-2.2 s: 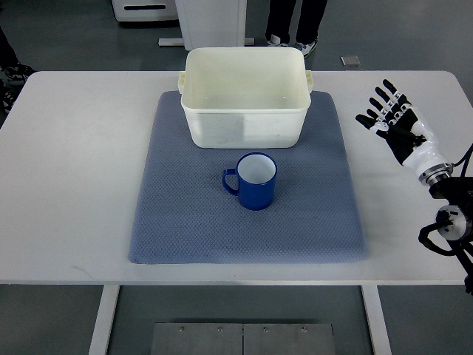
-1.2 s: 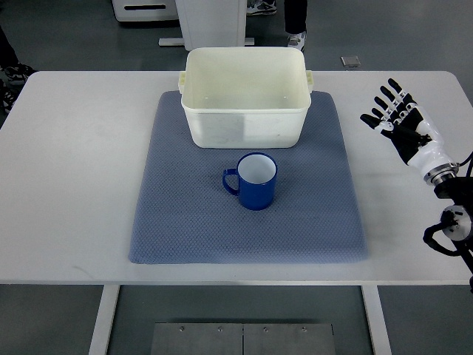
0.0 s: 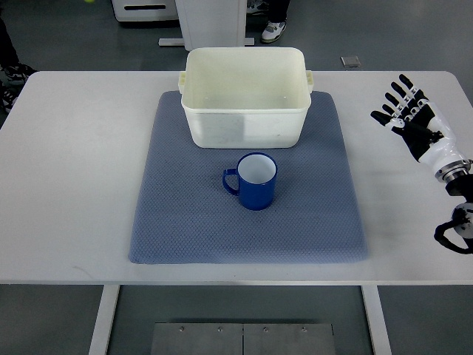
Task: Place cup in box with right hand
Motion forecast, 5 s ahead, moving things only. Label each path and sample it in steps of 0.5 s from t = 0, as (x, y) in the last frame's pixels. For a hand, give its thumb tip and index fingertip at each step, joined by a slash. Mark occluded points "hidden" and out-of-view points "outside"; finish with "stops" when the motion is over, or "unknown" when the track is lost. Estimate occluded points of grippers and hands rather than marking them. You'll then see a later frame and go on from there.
right robot hand: (371, 113)/(383, 105) (366, 87)/(374, 72) (346, 87)/(352, 63) (291, 135)/(294, 93) (274, 153)/(277, 110) (257, 170)/(260, 128) (241, 185)/(245, 143) (236, 192)/(240, 146) (233, 198)/(236, 150) (235, 201)/(236, 155) (232, 193)/(228, 155)

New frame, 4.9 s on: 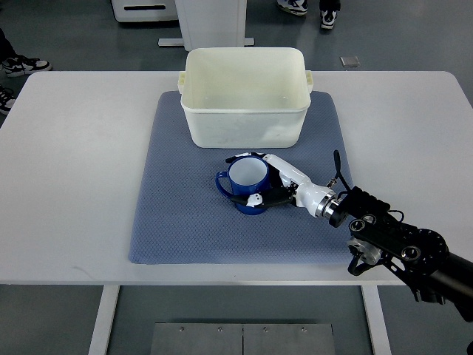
blue mug: (245, 186) (258, 159) (268, 133) (266, 105) (265, 77) (264, 57) (263, 66) (267, 98) (269, 115) (267, 116) (265, 117)
right robot hand: (230, 198)/(225, 160) (242, 173)/(236, 134) (251, 147)/(244, 107) (247, 115)/(245, 80) (244, 83)/(246, 52) (241, 60)/(246, 32) (240, 68)/(246, 41) (237, 79)/(246, 42) (253, 80)/(264, 37) (281, 76)/(292, 31) (309, 72)/(320, 26)

